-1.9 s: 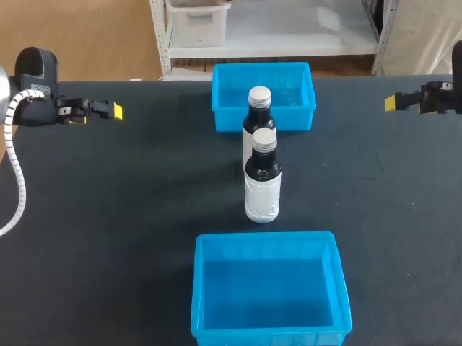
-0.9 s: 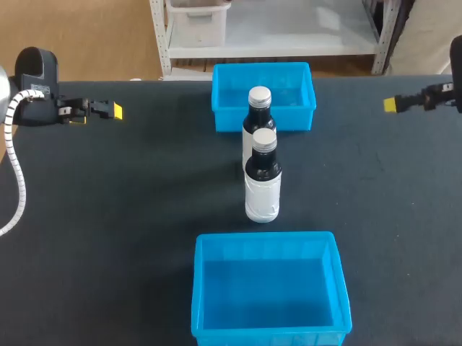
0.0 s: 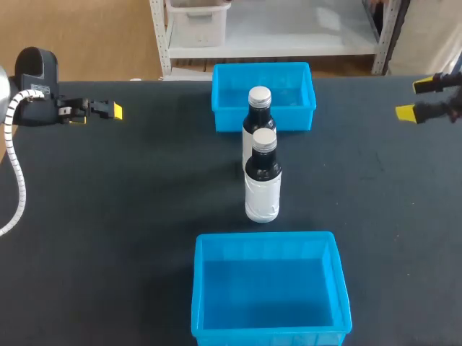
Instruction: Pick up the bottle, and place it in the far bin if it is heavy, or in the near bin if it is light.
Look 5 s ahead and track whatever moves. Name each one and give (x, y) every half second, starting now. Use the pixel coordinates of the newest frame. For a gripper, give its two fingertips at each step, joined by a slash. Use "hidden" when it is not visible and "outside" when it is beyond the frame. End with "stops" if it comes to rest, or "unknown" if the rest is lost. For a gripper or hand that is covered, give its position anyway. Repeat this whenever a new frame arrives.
robot's right gripper: (398, 112)/(415, 89) (408, 125)/(408, 96) (413, 134)/(395, 105) (401, 143)/(387, 112) (374, 156)/(369, 121) (352, 167)/(347, 131) (325, 175)/(320, 140) (303, 181)/(297, 146) (287, 175)/(284, 141) (277, 172)/(275, 140) (268, 174)/(267, 142)

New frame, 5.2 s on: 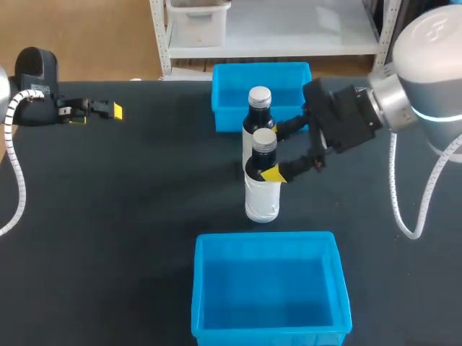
dark bottle with white label: (263, 178) (263, 178) (263, 178) (263, 179) (263, 180) (266, 172) (272, 159) (278, 146) (286, 136) (295, 130) (316, 121)
robot's right gripper: (264, 176)/(264, 144) (258, 177)/(259, 145) (257, 177)/(258, 145) (257, 171)/(257, 149) (255, 171)/(255, 151) (255, 165)/(256, 151) (260, 153)/(260, 137) (272, 136)/(272, 120) (272, 121)/(273, 105) (284, 114)/(285, 98) (308, 106)/(308, 91)

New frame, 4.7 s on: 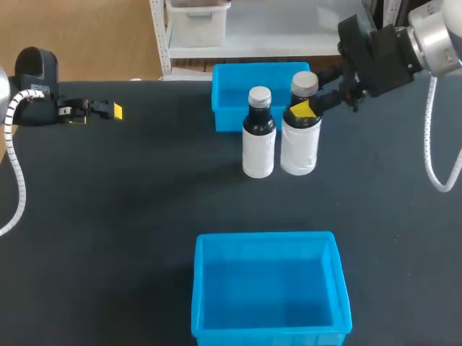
dark bottle with white label: (301, 126) (326, 118) (341, 113) (341, 113) (345, 110) (344, 100) (323, 77) (302, 56) (283, 51) (263, 51) (249, 53)
robot's right gripper: (293, 111)/(293, 95) (319, 103)/(318, 88) (337, 97)/(336, 82) (338, 96)/(337, 82) (342, 94)/(340, 79) (340, 83)/(339, 68) (319, 59)/(319, 45) (294, 39)/(295, 25) (277, 34)/(279, 21) (255, 36)/(256, 24) (237, 39)/(238, 27)

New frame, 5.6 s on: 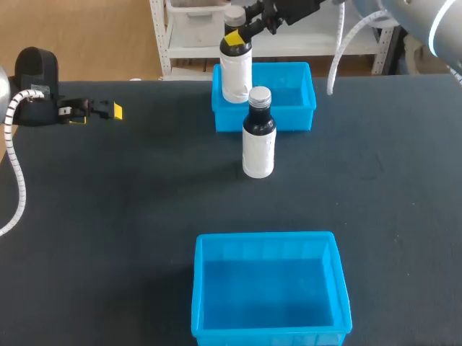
dark bottle with white label: (236, 56) (235, 59) (234, 61) (234, 67) (233, 72) (233, 74) (234, 76) (234, 77) stops
robot's right gripper: (227, 40)/(228, 29) (224, 42)/(226, 31) (224, 45)/(226, 34) (223, 52)/(225, 41) (223, 57)/(226, 47) (223, 60)/(226, 49) (223, 61)/(226, 51) (223, 63)/(226, 52) (223, 64)/(226, 54) stops

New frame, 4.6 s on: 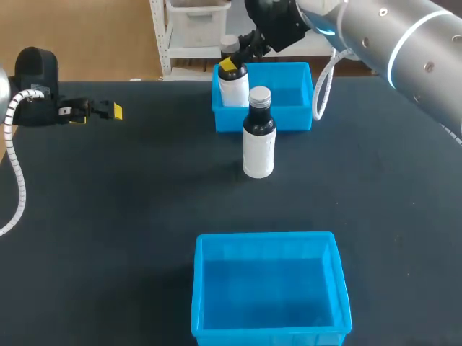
robot's right gripper: (223, 66)/(226, 56) (223, 67)/(227, 57) (223, 69)/(228, 53) (225, 67)/(234, 45) (243, 58)/(251, 36) (271, 53)/(277, 33) (303, 51)/(307, 31) (326, 64)/(327, 46) (328, 82)/(327, 62) (321, 102)/(321, 79) (304, 118)/(310, 90)

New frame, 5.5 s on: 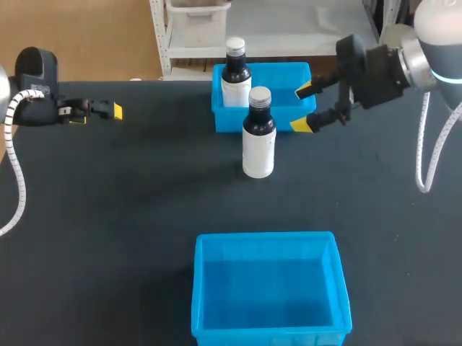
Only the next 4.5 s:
dark bottle with white label: (259, 135) (259, 135) (259, 135) (259, 135) (259, 135) (259, 135) (259, 134) (260, 133) (264, 128) (271, 116)
robot's right gripper: (293, 126)/(298, 96) (282, 126)/(284, 97) (271, 129)/(272, 101) (261, 128)/(262, 101) (257, 129)/(258, 102) (254, 130)/(255, 103) (254, 120)/(255, 108) (255, 118)/(256, 106) (259, 113)/(260, 101) (267, 101)/(267, 87)

